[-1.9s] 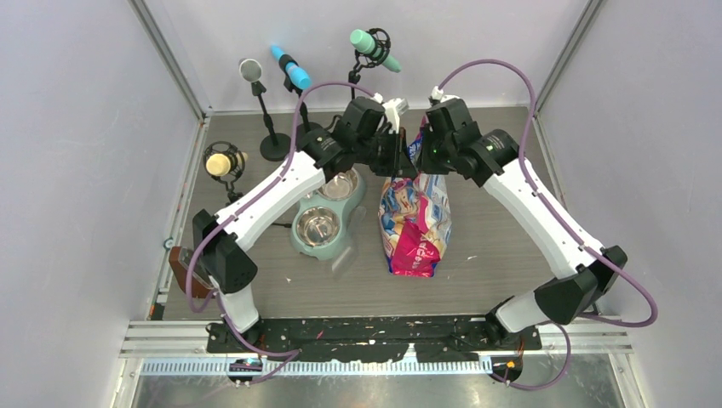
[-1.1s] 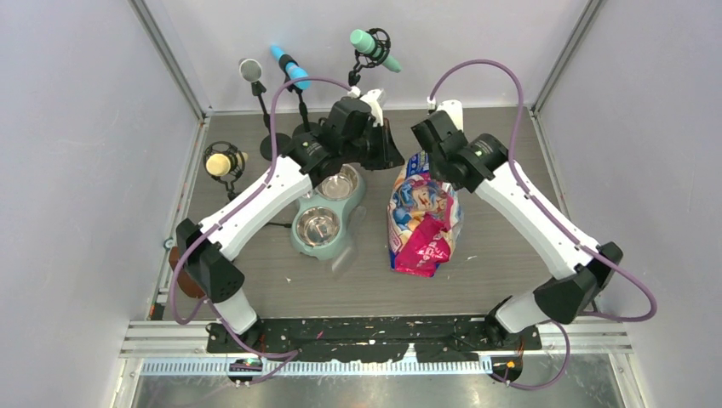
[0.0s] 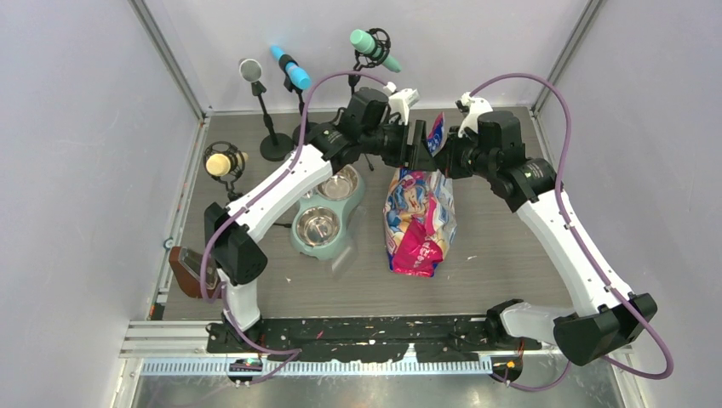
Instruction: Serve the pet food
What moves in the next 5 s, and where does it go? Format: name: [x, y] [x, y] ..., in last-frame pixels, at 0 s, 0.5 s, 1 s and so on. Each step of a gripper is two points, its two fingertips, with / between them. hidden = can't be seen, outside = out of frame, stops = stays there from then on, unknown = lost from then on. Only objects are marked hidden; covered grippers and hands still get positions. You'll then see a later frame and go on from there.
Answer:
robot's left gripper: [420, 164]/[437, 168] [424, 165]/[427, 166] [425, 167]/[431, 168] [429, 169]/[429, 169] [428, 167]/[428, 167] [427, 168]/[427, 168] [424, 166]/[424, 166] [421, 161]/[421, 161] [419, 156]/[423, 156] [413, 159]/[426, 161] [416, 157]/[432, 160]

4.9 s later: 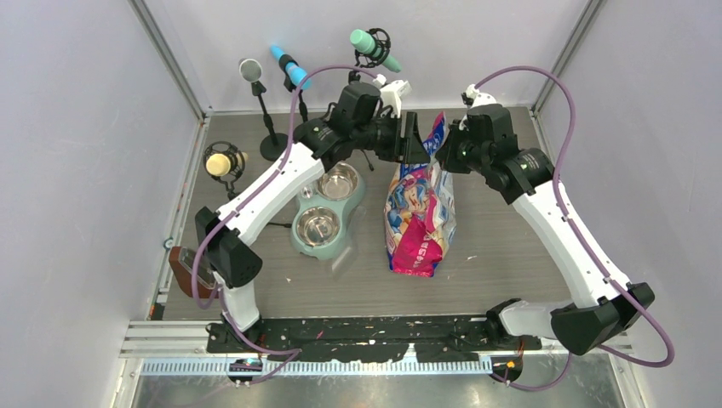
robot's left gripper: [415, 157]/[430, 159] [417, 160]/[430, 162] [416, 159]/[428, 160] [416, 157]/[427, 158] [418, 168]/[425, 168] [425, 166]/[425, 166] [433, 162]/[433, 162] [432, 162]/[432, 162] [431, 163]/[431, 163] [425, 167]/[425, 167] [425, 162]/[425, 162]
robot's right gripper: [439, 157]/[440, 157] [436, 158]/[436, 158] [436, 158]/[436, 158] [436, 158]/[437, 158] [434, 159]/[434, 159] [430, 161]/[445, 163] [440, 158]/[441, 158] [433, 160]/[447, 161] [433, 165]/[435, 165] [428, 171]/[431, 171] [437, 163]/[437, 163]

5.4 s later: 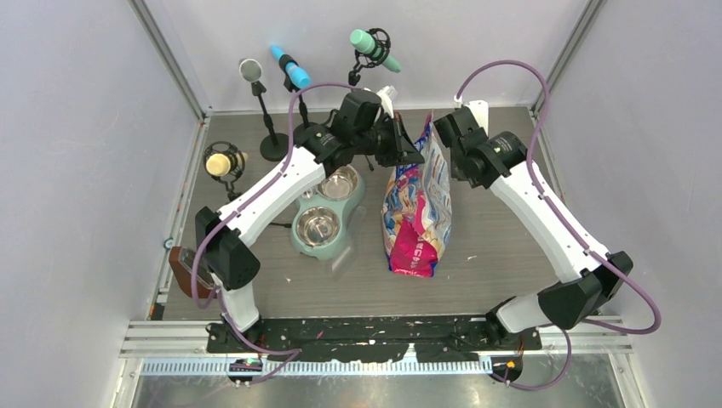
robot's left gripper: [422, 159]/[423, 159] [422, 159]/[422, 159] [422, 160]/[422, 160] [422, 161]/[422, 161] [421, 161]/[421, 161] [415, 149]/[415, 149] [412, 154]/[421, 153] [419, 164]/[437, 164] [423, 162]/[434, 163] stops
robot's right gripper: [469, 170]/[469, 170] [440, 162]/[458, 164] [424, 160]/[441, 162] [425, 158]/[437, 160] [425, 158]/[425, 158] [450, 166]/[451, 166] [448, 156]/[449, 156] [444, 157]/[445, 157] [439, 158]/[439, 158] stops

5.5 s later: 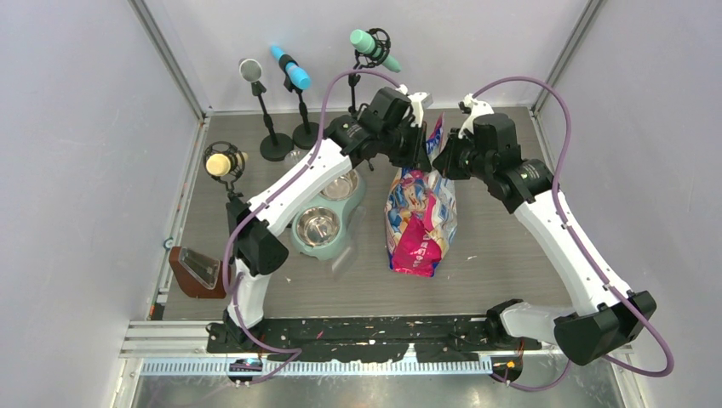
colorful pet food bag: [421, 204] [420, 203] [419, 203] [419, 203] [419, 200] [419, 196] [418, 196] [417, 196] [423, 195] [439, 186] [452, 177]
robot's left gripper: [429, 168]/[429, 168] [426, 166]/[426, 166] [424, 162]/[425, 162] [423, 160]/[423, 160] [420, 157]/[420, 157] [395, 149]/[395, 149] [384, 147]/[406, 151] [390, 156]/[416, 161] [401, 158]/[402, 158] [432, 151]/[433, 151] [435, 143]/[436, 143]
robot's right gripper: [436, 163]/[437, 163] [452, 166]/[452, 166] [435, 154]/[454, 156] [427, 159]/[442, 160] [434, 159]/[435, 159] [464, 158]/[465, 158] [439, 164]/[462, 163] [439, 175]/[452, 175] [458, 173]/[459, 173] [480, 151]/[480, 151] [483, 136]/[484, 136]

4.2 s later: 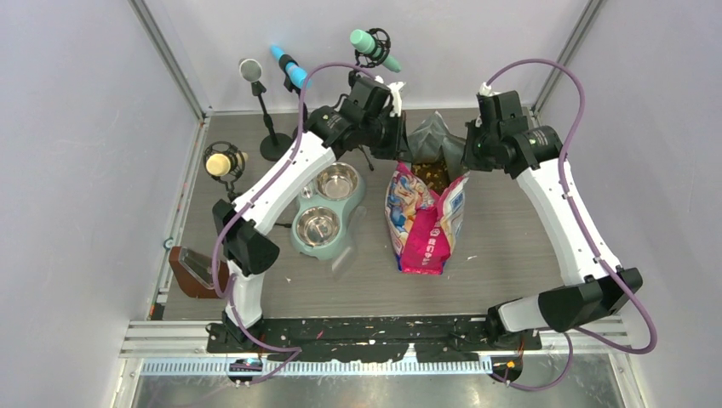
colorful pet food bag: [426, 194] [452, 178] stops
clear plastic scoop: [349, 241] [349, 241] [349, 241] [349, 241] [349, 241] [350, 240] [355, 238] [359, 235] [363, 234] stops
robot's left gripper: [411, 158]/[412, 158] [441, 144]/[442, 144] [421, 129]/[441, 123] [351, 102]/[386, 104] [242, 129]/[285, 132] [228, 140]/[273, 143] [239, 152]/[282, 157] [253, 158]/[293, 164] [273, 162]/[310, 167] stops
robot's right gripper: [466, 163]/[466, 163] [492, 141]/[492, 141] [474, 114]/[494, 114] [449, 96]/[475, 93] [348, 171]/[380, 154] [326, 247]/[352, 228] [333, 271]/[354, 255] [355, 264]/[368, 256] [374, 250]/[375, 250] [367, 245]/[393, 235] [359, 233]/[385, 230]

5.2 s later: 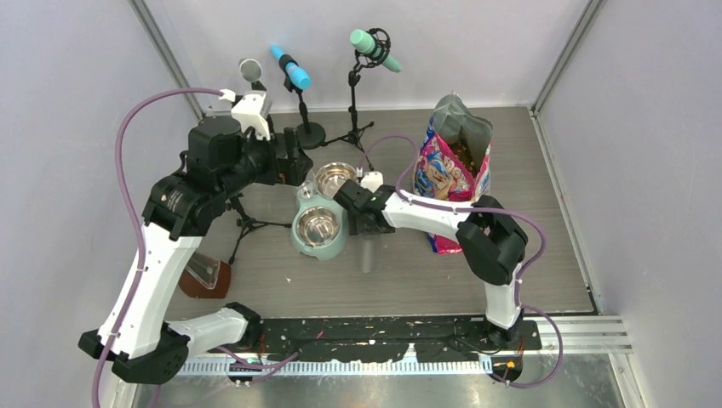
clear plastic scoop: [367, 236] [368, 234] [369, 200] [370, 178] [368, 169] [364, 163] [358, 157] [345, 149] [323, 151] [322, 153] [331, 154]
robot's left gripper: [275, 156]/[312, 161] [275, 154]/[313, 160] [284, 150]/[320, 160] [296, 121]/[327, 130] [338, 117]/[358, 121] [355, 114]/[363, 116] [357, 114]/[358, 114] [329, 113]/[336, 111] [312, 122]/[319, 119] [310, 124]/[316, 120] [290, 115]/[323, 115]
robot's right gripper: [360, 231]/[384, 229] [367, 227]/[373, 226] [366, 197]/[372, 195] [362, 167]/[367, 165] [355, 155]/[358, 152] [349, 153]/[351, 150] [345, 146]/[346, 144] [357, 144]/[384, 132] [338, 174]/[365, 151] [340, 167]/[347, 162] [343, 160]/[346, 158]

